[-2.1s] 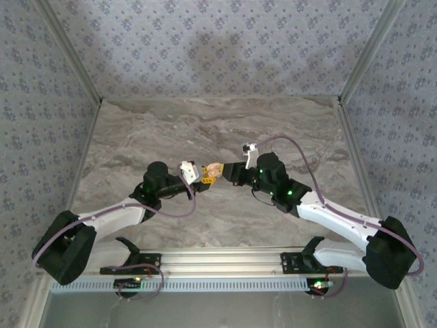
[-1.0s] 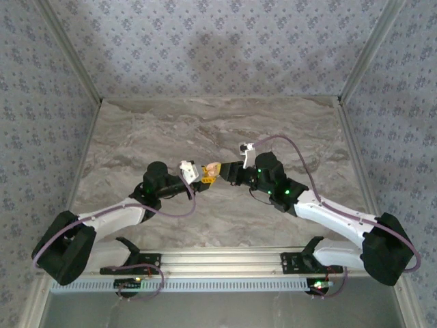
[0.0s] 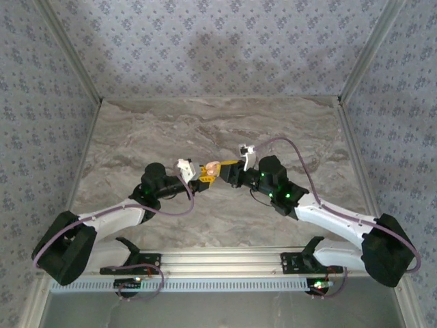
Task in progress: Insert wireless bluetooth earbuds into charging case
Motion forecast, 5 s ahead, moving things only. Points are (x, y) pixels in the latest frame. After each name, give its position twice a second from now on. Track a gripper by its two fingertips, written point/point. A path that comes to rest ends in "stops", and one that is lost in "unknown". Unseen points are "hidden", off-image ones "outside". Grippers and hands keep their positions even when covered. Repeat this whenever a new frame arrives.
pink earbud: (264, 212) (264, 212) (264, 212) (264, 212) (264, 212) (264, 212) (264, 212) (264, 212) (264, 212) (263, 210) (258, 199)
robot's right gripper: (218, 165)/(222, 164) (216, 161)/(219, 160) (219, 157)/(223, 156) (234, 167)/(238, 166) (253, 195)/(258, 196) (260, 205)/(266, 206) (258, 207)/(268, 208) (262, 209)/(272, 210) (261, 209)/(270, 210) (261, 210)/(268, 210) (259, 194)/(264, 195)

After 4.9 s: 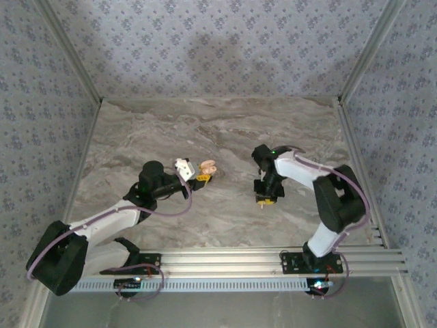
pink earbud: (262, 204) (244, 177) (226, 168) (217, 168) (216, 169) (215, 169) hidden (218, 166) stops
robot's right gripper: (261, 202)/(266, 203) (246, 165)/(251, 165) (223, 161)/(227, 159) (217, 161)/(221, 159) (216, 161)/(219, 160) (216, 164)/(220, 162) (211, 166)/(218, 163) (219, 157)/(228, 153) (216, 161)/(223, 160) (216, 161)/(223, 159) (214, 161)/(219, 159)

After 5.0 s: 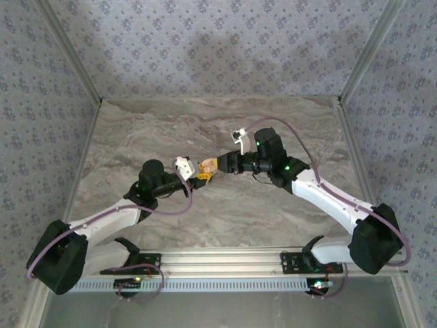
robot's right gripper: (214, 161)/(219, 159) (215, 162)/(222, 160) (214, 162)/(223, 160) (214, 157)/(220, 156) (214, 161)/(219, 160) (216, 164)/(221, 163) (219, 167)/(225, 166) (218, 168)/(222, 167) (216, 170)/(220, 169) (221, 165)/(228, 163) (216, 163)/(221, 161)

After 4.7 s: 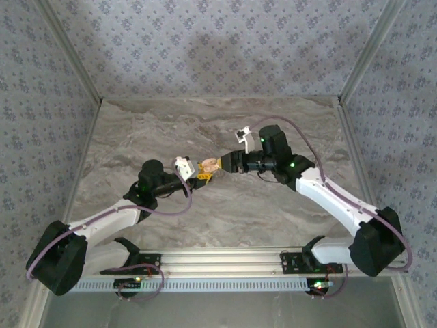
robot's right gripper: (218, 162)/(224, 160) (216, 163)/(221, 162) (218, 165)/(222, 164) (217, 168)/(222, 167) (214, 169)/(218, 168) (219, 166)/(226, 164) (217, 167)/(221, 166) (217, 168)/(220, 167) (216, 169)/(219, 168) (213, 171)/(217, 170) (220, 164)/(222, 164)

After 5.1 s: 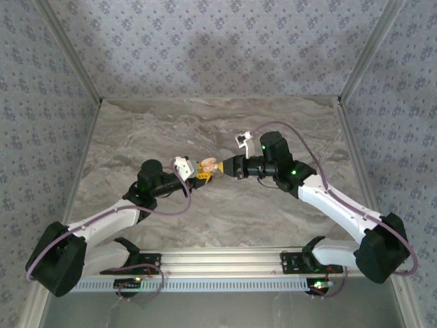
pink charging case: (208, 165) (208, 165) (211, 167) (212, 170) (215, 164) (228, 154) (237, 167) (238, 178) stops
robot's left gripper: (208, 169)/(210, 173) (208, 169)/(210, 173) (210, 171)/(212, 176) (212, 173)/(213, 177) (211, 170)/(213, 174) (227, 153)/(229, 154) (237, 171)/(241, 170) (238, 181)/(242, 180) (229, 179)/(238, 178) (190, 139)/(211, 142) (117, 169)/(142, 165)
robot's right gripper: (219, 165)/(222, 165) (214, 167)/(215, 167) (219, 161)/(226, 158) (210, 163)/(216, 160) (214, 166)/(219, 163) (258, 158)/(268, 161) (268, 169)/(278, 174) (271, 172)/(281, 176) (272, 173)/(283, 177) (276, 166)/(299, 171) (290, 156)/(314, 158)

